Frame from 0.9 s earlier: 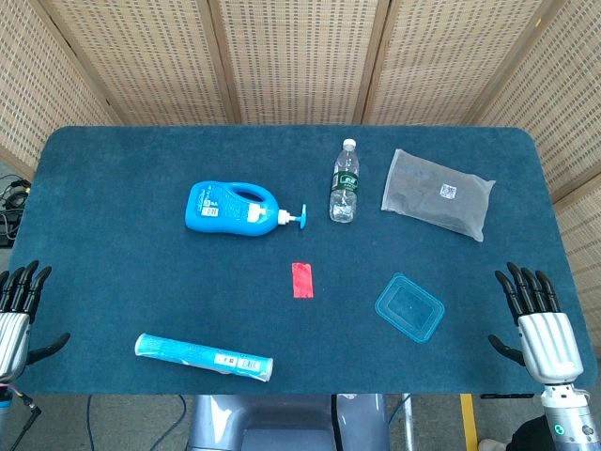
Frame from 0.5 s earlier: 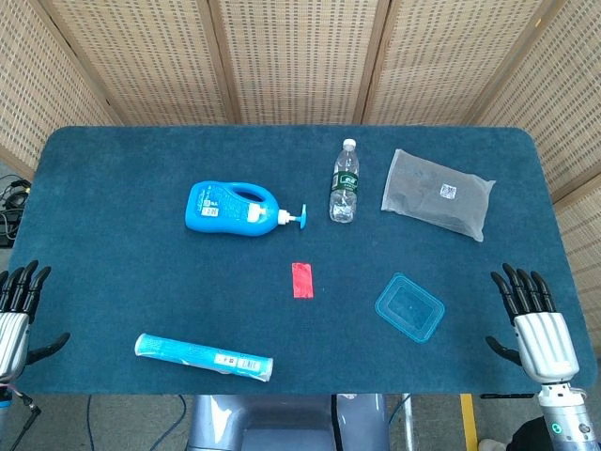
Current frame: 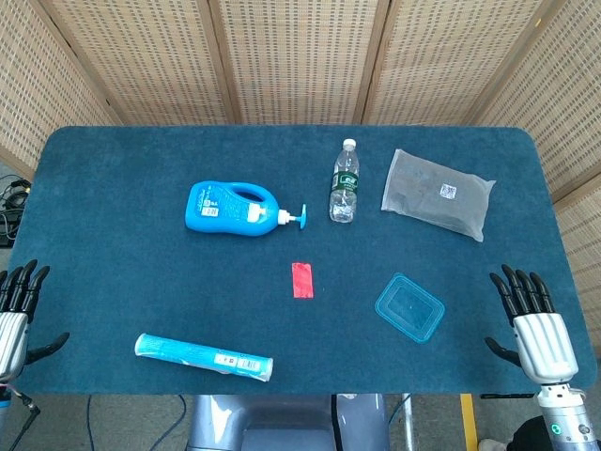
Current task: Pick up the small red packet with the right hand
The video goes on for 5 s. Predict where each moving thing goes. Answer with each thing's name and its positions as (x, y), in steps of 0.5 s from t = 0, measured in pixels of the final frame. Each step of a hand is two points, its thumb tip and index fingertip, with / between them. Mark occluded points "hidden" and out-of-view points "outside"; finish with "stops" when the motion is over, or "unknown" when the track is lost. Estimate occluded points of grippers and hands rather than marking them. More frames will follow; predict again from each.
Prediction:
left robot hand: (68, 334)/(48, 267) (64, 331)/(42, 264) (61, 329)/(36, 262) (61, 329)/(36, 261) (61, 327)/(36, 260) (58, 325)/(30, 256) (54, 323)/(25, 255) stops
right robot hand: (485, 338)/(490, 274) (444, 334)/(443, 269) (385, 329)/(380, 265) (353, 323)/(349, 262) (326, 316)/(322, 258) (304, 310)/(300, 254) (297, 306)/(293, 251) (299, 303)/(294, 250) (303, 296)/(300, 244) (306, 283)/(303, 237) (308, 293)/(305, 246)

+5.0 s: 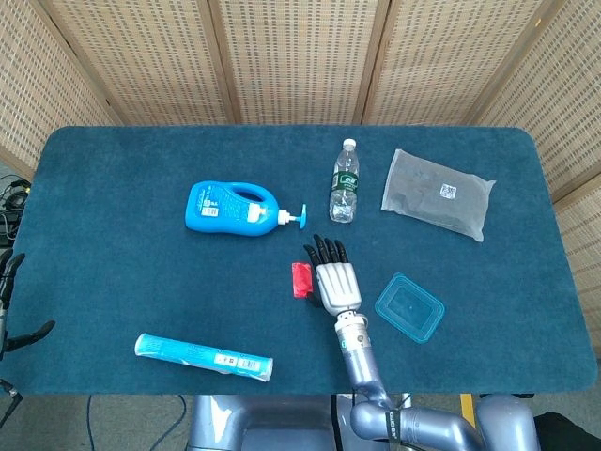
small red packet: (302, 280) (302, 280) (302, 279) (302, 278) (302, 278) (302, 277) (302, 276) (301, 275) (300, 274) (298, 268) (300, 261)
right robot hand: (308, 293)/(305, 246) (304, 304)/(300, 258) (306, 293)/(303, 249) (309, 289)/(310, 278) (309, 290)/(310, 282) (309, 290)/(310, 284) (309, 288)/(309, 283) (307, 285)/(307, 279) (304, 281)/(303, 275) (303, 271)/(302, 265) (306, 257)/(305, 252)

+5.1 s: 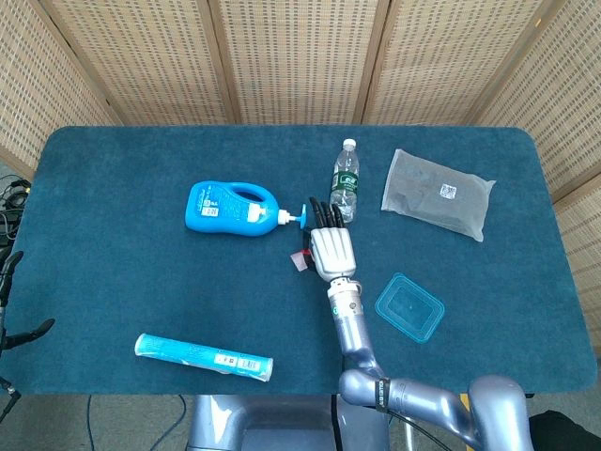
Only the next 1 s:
small red packet: (300, 259) (320, 262) (344, 282)
right robot hand: (306, 255)/(306, 250) (327, 256)/(327, 251) (350, 277)/(352, 272)

